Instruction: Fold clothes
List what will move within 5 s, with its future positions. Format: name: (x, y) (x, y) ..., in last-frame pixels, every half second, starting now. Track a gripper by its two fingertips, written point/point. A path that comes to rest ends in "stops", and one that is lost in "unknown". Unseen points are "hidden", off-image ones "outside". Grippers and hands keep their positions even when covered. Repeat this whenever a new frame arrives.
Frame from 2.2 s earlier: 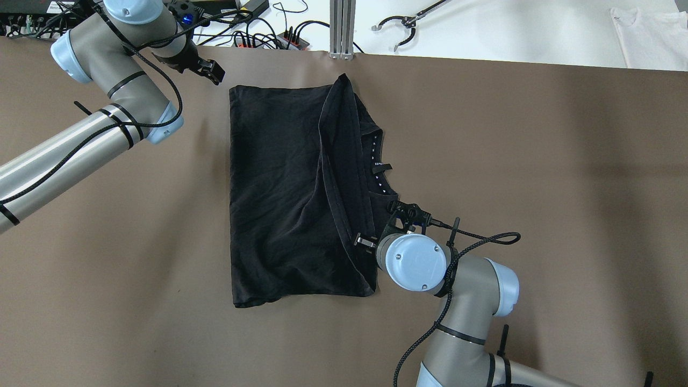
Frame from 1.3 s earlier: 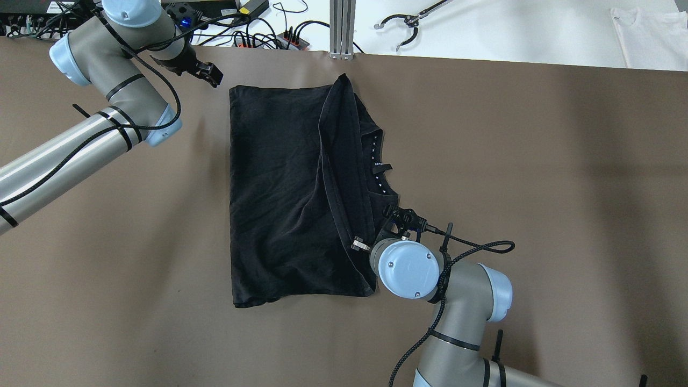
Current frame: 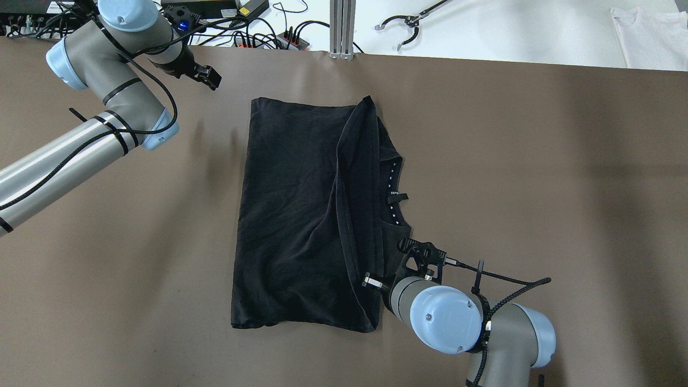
black T-shirt: (317, 217) (317, 217) (317, 217) (317, 217) (317, 217) (317, 217) (324, 221) (329, 225) stops
robot's left gripper: (178, 77)/(211, 88) (178, 77)/(211, 89) (178, 77)/(211, 89) (179, 78)/(212, 89) (179, 79)/(212, 90) (178, 80)/(211, 90) (178, 80)/(211, 91) (178, 80)/(211, 91) (180, 79)/(214, 89) (197, 89)/(231, 93) (196, 158)/(231, 157)
robot's right gripper: (382, 284)/(385, 285) (361, 283)/(395, 286) (338, 304)/(372, 291) (349, 304)/(367, 292) (355, 303)/(369, 293) (360, 298)/(361, 298) (384, 302)/(384, 301) (390, 326)/(392, 326) (364, 301)/(398, 296) (373, 264)/(412, 271) (384, 260)/(422, 268)

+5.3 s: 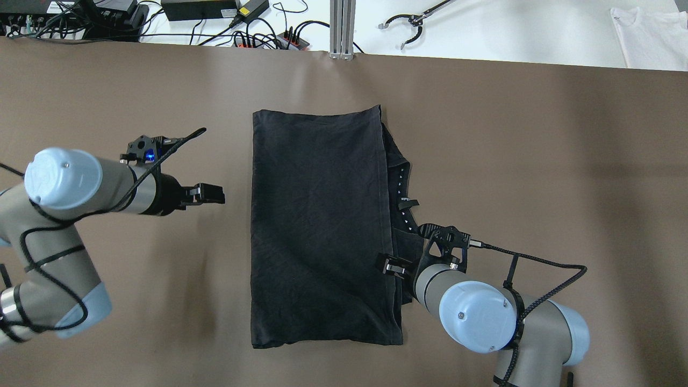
robot's left gripper: (185, 208)/(221, 202) (210, 286)/(246, 272) (231, 342)/(267, 330) (241, 346)/(277, 334) (249, 343)/(282, 331) (264, 335)/(279, 330) (263, 328)/(276, 324) (268, 326)/(269, 325) stops
robot's right gripper: (387, 259)/(424, 270) (387, 259)/(425, 271) (387, 259)/(425, 271) (387, 261)/(424, 273) (387, 262)/(424, 274) (387, 262)/(424, 274) (387, 269)/(424, 281) (390, 285)/(425, 300) (386, 288)/(417, 307) (384, 287)/(410, 304) (387, 291)/(399, 298)

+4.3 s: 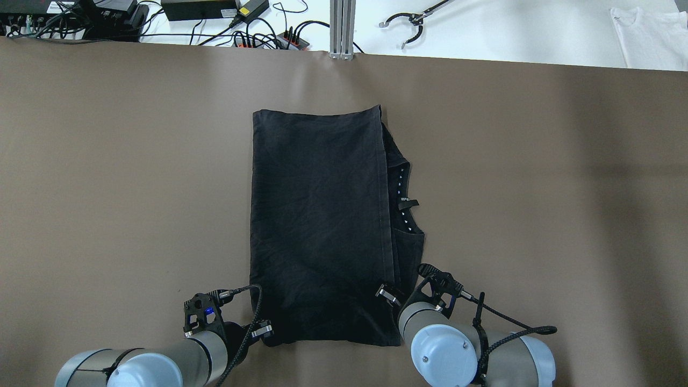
black T-shirt: (331, 229) (331, 229) (331, 229) (330, 231) (332, 244) (337, 237) (341, 200) (343, 194) (345, 189) stops
robot's left gripper: (267, 326)/(268, 326) (267, 326)/(268, 326) (267, 326)/(268, 325) (269, 322)/(270, 322) (260, 324)/(261, 324) (245, 278)/(246, 278) (255, 207)/(257, 207) (272, 152)/(273, 152) (271, 143)/(272, 142) (261, 140)/(281, 135) (248, 146)/(284, 137)
robot's right gripper: (387, 287)/(414, 305) (385, 289)/(401, 300) (392, 294)/(393, 295) (387, 293)/(388, 294) (384, 321)/(386, 322) (391, 307)/(393, 308) (402, 239)/(403, 240) (405, 189)/(406, 190) (401, 168)/(402, 169) (389, 138)/(410, 151) (368, 167)/(393, 188)

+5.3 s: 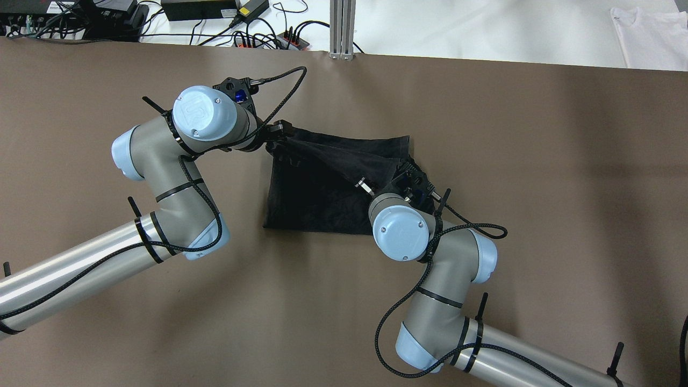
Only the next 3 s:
robot's left gripper: (246, 147)/(282, 138) (242, 149)/(278, 140) (241, 149)/(277, 141) (241, 149)/(277, 141) (239, 149)/(275, 141) (180, 145)/(218, 142) (7, 112)/(53, 126)
robot's right gripper: (369, 187)/(385, 201) (372, 187)/(377, 192) (392, 159)/(392, 159) (396, 137)/(397, 137) (387, 127)/(409, 140) (439, 145)/(473, 148) (573, 151)/(611, 136)

